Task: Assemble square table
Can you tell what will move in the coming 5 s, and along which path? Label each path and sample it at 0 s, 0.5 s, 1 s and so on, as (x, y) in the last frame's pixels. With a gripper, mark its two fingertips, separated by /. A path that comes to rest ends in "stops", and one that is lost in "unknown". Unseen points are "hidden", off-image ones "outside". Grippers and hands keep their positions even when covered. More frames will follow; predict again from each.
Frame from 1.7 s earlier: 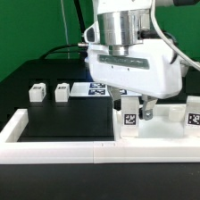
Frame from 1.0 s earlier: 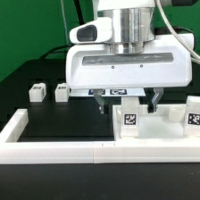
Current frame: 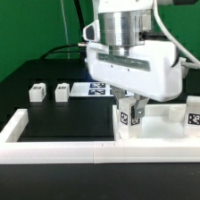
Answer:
gripper: (125, 111)/(136, 115) (128, 111)/(132, 116) (118, 112)/(146, 117) (114, 114)/(153, 115) (124, 115)/(141, 116) (123, 114)/(138, 117) (127, 114)/(132, 119) (122, 111)/(142, 118) (108, 114)/(144, 117) (115, 114)/(147, 114) (121, 114)/(137, 115)

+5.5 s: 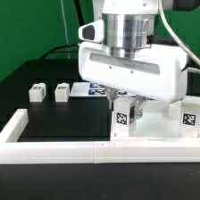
white table leg: (125, 117) (123, 117) (124, 117) (124, 117) (124, 117) (124, 117) (124, 117) (124, 117) (127, 117) (127, 117) (118, 108)
white table leg: (190, 118) (188, 117) (188, 117) (188, 117) (188, 117) (188, 117) (189, 117) (189, 117) (191, 116) (192, 116) (173, 103)
white square tabletop: (155, 124) (154, 124) (154, 124) (154, 124) (154, 124) (154, 124) (154, 124) (155, 124) (157, 124) (157, 124) (135, 118)
gripper: (119, 112)/(133, 116) (113, 110)/(134, 117) (111, 108)/(139, 118) (119, 87)/(151, 92) (129, 80)/(164, 83) (110, 91)/(145, 92) (98, 121)/(130, 122) (103, 125)/(130, 126) (113, 126)/(116, 126) (112, 126)/(115, 126) (95, 120)/(98, 119)

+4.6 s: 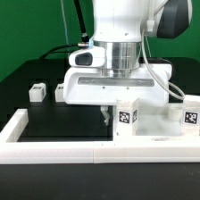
white table leg: (127, 117) (117, 107) (117, 104) (135, 102) (139, 99) (144, 95) (147, 94) (142, 94) (141, 96) (152, 96) (169, 96)
white table leg: (192, 116) (169, 102) (155, 95) (154, 92) (146, 92) (125, 90) (108, 90) (93, 93) (88, 96) (98, 97) (115, 97)
white square tabletop: (157, 124) (131, 117) (116, 115) (117, 114) (114, 115) (111, 116) (113, 118) (111, 121) (117, 124) (131, 126) (149, 125)
gripper: (112, 126)/(115, 126) (89, 119)/(91, 119) (85, 120)/(87, 120) (99, 124)/(101, 123) (112, 126)/(112, 125) (136, 124)/(133, 124) (154, 122)/(150, 122) (154, 122)/(150, 122) (154, 126)/(150, 126) (178, 128)/(175, 128) (189, 127)/(185, 127)

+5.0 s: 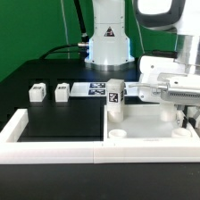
gripper: (189, 127)/(185, 127) (190, 129)/(186, 128) (189, 132)/(159, 127) (189, 132)/(155, 127) (186, 93)/(151, 85) (118, 65)/(83, 55) (108, 67)/(76, 59) (75, 74)/(63, 64) (67, 78)/(65, 68) (57, 83)/(68, 75) (49, 83)/(69, 79)

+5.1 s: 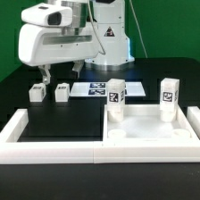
white table leg: (62, 92) (62, 92) (62, 92) (62, 92) (62, 92) (63, 92) (66, 92) (66, 81) (67, 70) (67, 59) (73, 54)
gripper: (49, 83)/(71, 79) (38, 83)/(66, 80) (47, 85)/(74, 84) (54, 86)/(81, 83) (49, 88)/(75, 84) (50, 93)/(75, 89) (59, 93)/(74, 91) (62, 93)/(73, 91) (63, 73)/(74, 70) (59, 61)/(71, 58) (63, 46)/(78, 43)

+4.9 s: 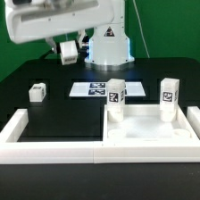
white table leg: (69, 53) (89, 57) (109, 60) (129, 63) (162, 81) (183, 91) (175, 90) (178, 99) (178, 104) (190, 107) (186, 112)
gripper: (61, 51)/(74, 48) (94, 42)/(110, 40) (106, 52)/(124, 50) (121, 57)/(138, 55) (153, 72)/(171, 70) (173, 82)/(191, 81) (167, 80)/(185, 81) (173, 90)/(190, 90) (166, 94)/(184, 95) (182, 97)/(198, 98) (178, 103)/(195, 104)

